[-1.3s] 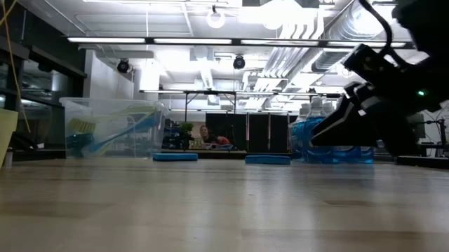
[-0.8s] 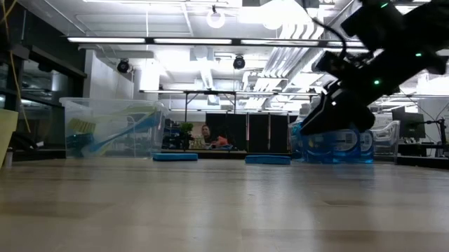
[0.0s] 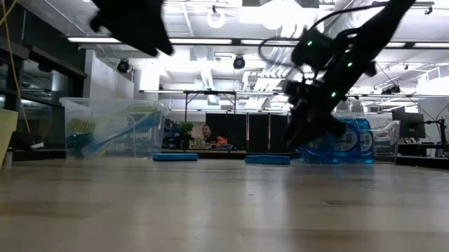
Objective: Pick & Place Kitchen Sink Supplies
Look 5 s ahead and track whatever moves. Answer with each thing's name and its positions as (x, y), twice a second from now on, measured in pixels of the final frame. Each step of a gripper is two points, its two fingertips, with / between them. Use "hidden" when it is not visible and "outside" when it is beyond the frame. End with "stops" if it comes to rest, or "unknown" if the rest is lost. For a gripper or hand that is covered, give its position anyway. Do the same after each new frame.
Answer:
blue sponge: (268, 160) (268, 159) (268, 159) (267, 159) (267, 157) (256, 139) (256, 120) (257, 108) (253, 95) (248, 82) (243, 69)
robot's left gripper: (159, 54)/(172, 52) (199, 92)/(211, 89) (201, 106)/(212, 102) (201, 106)/(213, 101) (201, 107)/(214, 100) (205, 101)/(218, 93) (220, 92)/(232, 81) (214, 108)/(225, 97) (218, 104)/(226, 86) (219, 85)/(223, 59) (224, 71)/(226, 43)
robot's right gripper: (288, 147)/(284, 140) (274, 154)/(271, 147) (282, 165)/(278, 160) (283, 167)/(281, 164) (279, 164)/(279, 164) (269, 139)/(269, 139) (270, 120)/(270, 120) (279, 107)/(279, 107) (279, 76)/(279, 76) (273, 65)/(273, 65) (277, 69)/(277, 69)

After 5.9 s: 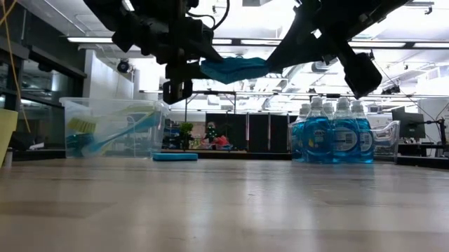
blue sponge: (239, 70) (242, 76) (239, 83) (206, 61) (128, 38) (14, 67) hidden hidden hidden hidden hidden
robot's left gripper: (218, 75)/(221, 60) (220, 70)/(220, 69) (219, 85)/(219, 85) (187, 60)/(187, 60) (122, 2)/(122, 2) outside outside outside outside outside outside
robot's right gripper: (268, 68)/(268, 68) (269, 71)/(267, 67) (283, 67)/(278, 53) (315, 73)/(312, 68) (319, 95)/(315, 88) (327, 113)/(323, 105) (325, 112)/(321, 105) (325, 112)/(321, 105) (326, 112)/(322, 106) (328, 113)/(323, 107) (315, 102)/(310, 97)

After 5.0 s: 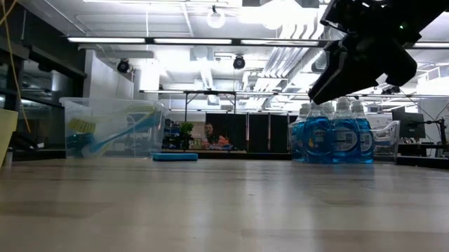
blue sponge: (175, 157) (175, 157) (175, 157) (175, 157) (175, 157) (175, 157) (177, 155) (179, 144) (192, 65) hidden hidden
robot's left gripper: outside (143, 74)/(153, 77) (208, 108)/(220, 109) (194, 132)/(205, 133) (185, 151)/(195, 154) (181, 155)/(191, 159) (182, 165)/(186, 167) (188, 153)/(188, 153) (207, 83)/(207, 83) outside outside
robot's right gripper: (315, 102)/(310, 97) (320, 106)/(314, 102) (345, 125)/(341, 119) (347, 125)/(343, 118) (344, 126)/(339, 120) (343, 127)/(338, 121) (341, 126)/(336, 119) (342, 126)/(337, 120) (352, 132)/(345, 126) (376, 159)/(368, 151) (370, 162)/(364, 155)

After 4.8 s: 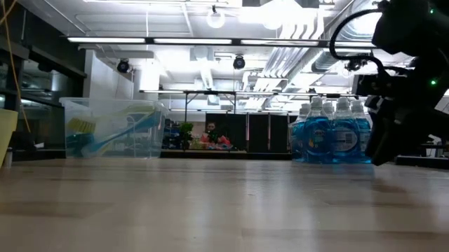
robot's left gripper: outside outside outside outside outside outside (210, 13)/outside (193, 49)/(195, 39) (165, 66)/(165, 58) (149, 84)/(149, 77) (148, 88)/(147, 81)
robot's right gripper: (376, 164)/(370, 156) (370, 162)/(363, 155) (368, 161)/(361, 154) (367, 161)/(361, 154) (369, 162)/(362, 155) (370, 94)/(358, 95) (383, 43)/(369, 51) (390, 16)/(374, 28) (369, 29)/(358, 41) (352, 66)/(344, 74) (349, 68)/(341, 77)

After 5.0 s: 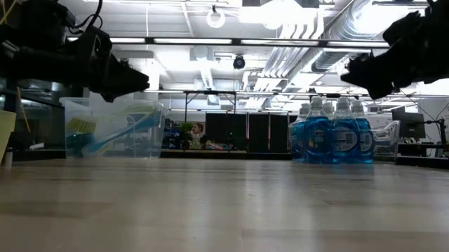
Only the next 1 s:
robot's left gripper: (148, 88)/(147, 81) (141, 61)/(136, 52) (126, 69)/(122, 62)
robot's right gripper: (349, 68)/(341, 77) (351, 75)/(343, 85) (354, 82)/(346, 91)

